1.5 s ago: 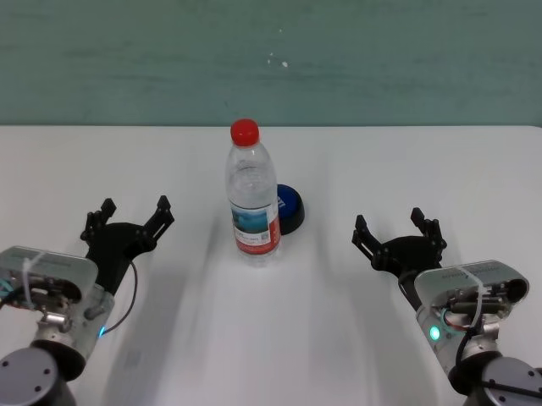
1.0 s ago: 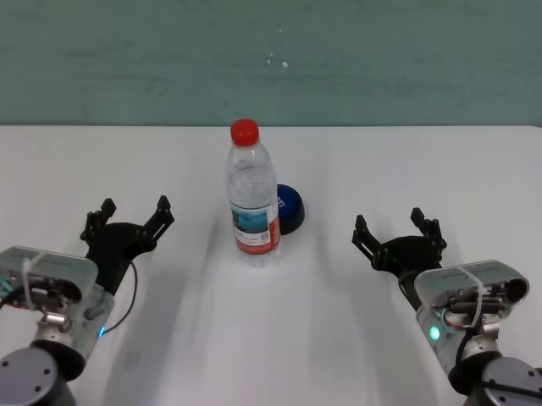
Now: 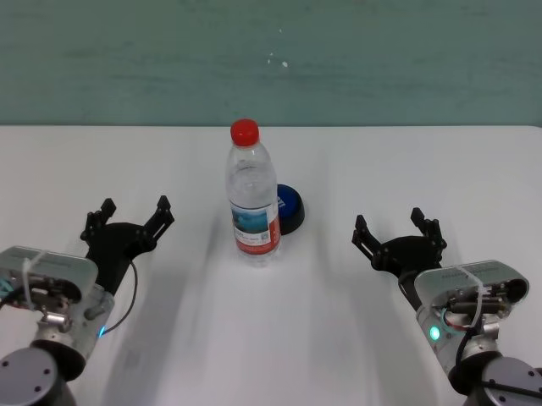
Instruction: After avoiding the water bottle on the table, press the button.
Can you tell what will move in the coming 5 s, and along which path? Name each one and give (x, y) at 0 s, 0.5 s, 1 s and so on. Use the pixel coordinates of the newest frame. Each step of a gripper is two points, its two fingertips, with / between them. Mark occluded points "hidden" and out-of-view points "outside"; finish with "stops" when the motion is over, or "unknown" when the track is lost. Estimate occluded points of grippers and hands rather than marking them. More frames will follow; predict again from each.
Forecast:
robot's left gripper: (98, 194)/(153, 201) (97, 200)/(152, 209) (90, 203)/(145, 214) (91, 208)/(146, 223) (101, 218)/(156, 238) (116, 229)/(170, 252) (129, 231)/(182, 255) (139, 228)/(191, 251) (147, 221)/(199, 245) (156, 216)/(208, 240) (164, 215)/(215, 240)

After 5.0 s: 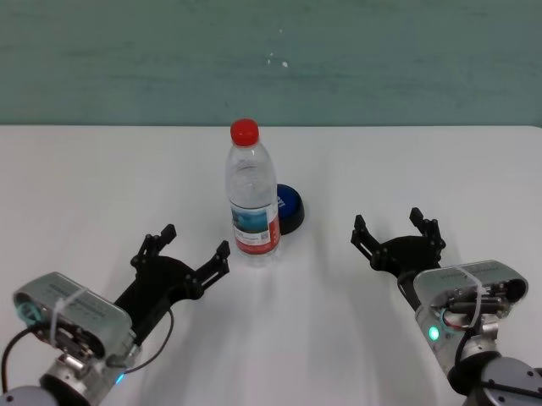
robot's left gripper: (164, 215)/(215, 240) (171, 214)/(222, 239) (175, 210)/(226, 235) (175, 208)/(227, 232) (173, 208)/(224, 232) (167, 209)/(219, 232) (160, 210)/(212, 233) (146, 210)/(198, 232) (122, 209)/(177, 228) (99, 205)/(155, 221) (95, 197)/(150, 212)

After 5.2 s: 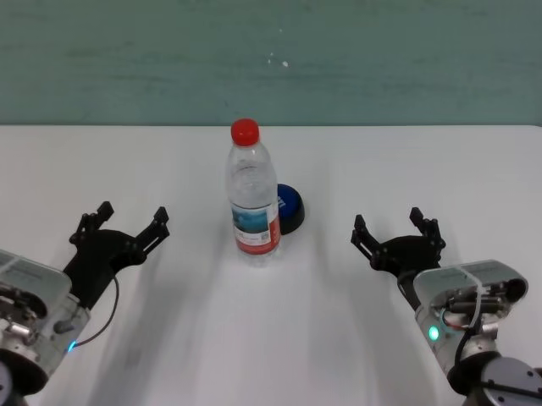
robot's left gripper: (99, 191)/(154, 206) (112, 178)/(166, 194) (125, 168)/(177, 185) (128, 154)/(179, 171) (129, 143)/(179, 160) (135, 138)/(185, 157) (144, 133)/(193, 153) (148, 128)/(197, 148) (149, 127)/(198, 147) (153, 128)/(201, 149) (157, 128)/(205, 150)

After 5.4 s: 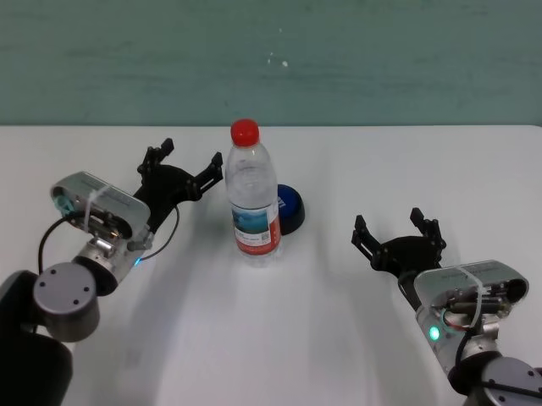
robot's left gripper: (161, 128)/(209, 150) (165, 128)/(212, 150) (165, 127)/(212, 149) (157, 127)/(204, 147) (139, 124)/(187, 143) (109, 125)/(159, 140) (77, 129)/(131, 141) (58, 136)/(114, 146) (49, 153)/(106, 162) (49, 169)/(106, 178) (59, 180)/(116, 190)

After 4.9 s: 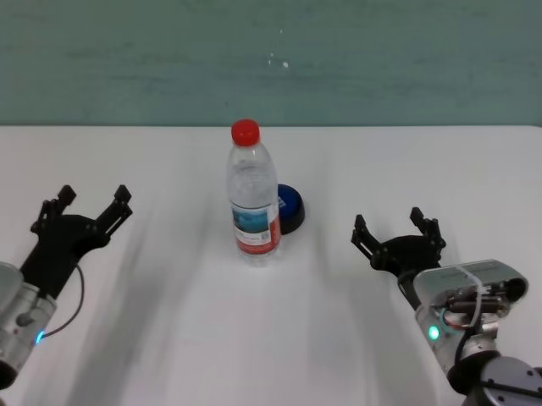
robot's left gripper: (56, 178)/(114, 188) (73, 187)/(131, 200) (90, 195)/(147, 210) (97, 198)/(154, 214) stops
robot's right gripper: (356, 212)/(408, 205) (356, 212)/(408, 205) (356, 212)/(408, 205) (356, 212)/(408, 205) (355, 209)/(407, 203) (355, 201)/(406, 194) (352, 191)/(402, 183) (341, 177)/(389, 167) (329, 166)/(375, 154) (318, 161)/(363, 148) (308, 157)/(352, 144)

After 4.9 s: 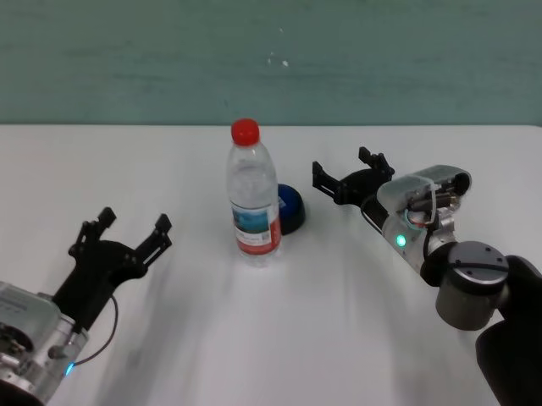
robot's right gripper: (311, 158)/(355, 144) (299, 157)/(342, 142) (287, 158)/(328, 143) (280, 164)/(320, 150) (278, 173)/(317, 159) (276, 176)/(316, 162) (284, 166)/(325, 152) (298, 159)/(341, 144) (310, 162)/(355, 148) (315, 169)/(363, 154) (314, 180)/(364, 165)

